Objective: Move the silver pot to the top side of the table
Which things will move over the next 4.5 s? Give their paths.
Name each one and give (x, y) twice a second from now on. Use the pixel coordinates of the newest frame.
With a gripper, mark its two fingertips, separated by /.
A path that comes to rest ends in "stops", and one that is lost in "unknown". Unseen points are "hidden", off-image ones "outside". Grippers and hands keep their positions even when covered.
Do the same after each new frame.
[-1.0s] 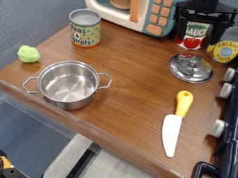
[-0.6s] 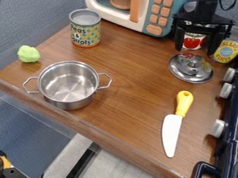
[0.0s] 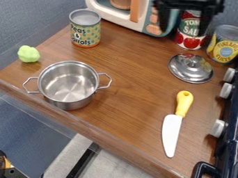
silver pot: (68, 85) (68, 85) (68, 85) (68, 85) (67, 85) (82, 73) (110, 52) (128, 41) (132, 43) (133, 45)
black robot gripper: (163, 31)/(201, 36) (114, 54)/(147, 65) (78, 82)/(106, 96) (75, 96)/(94, 108) (80, 99)/(89, 107) (99, 84)/(105, 90) (127, 60)/(132, 65) (144, 47)/(148, 52) (146, 49)/(153, 55) (143, 52)/(158, 61)

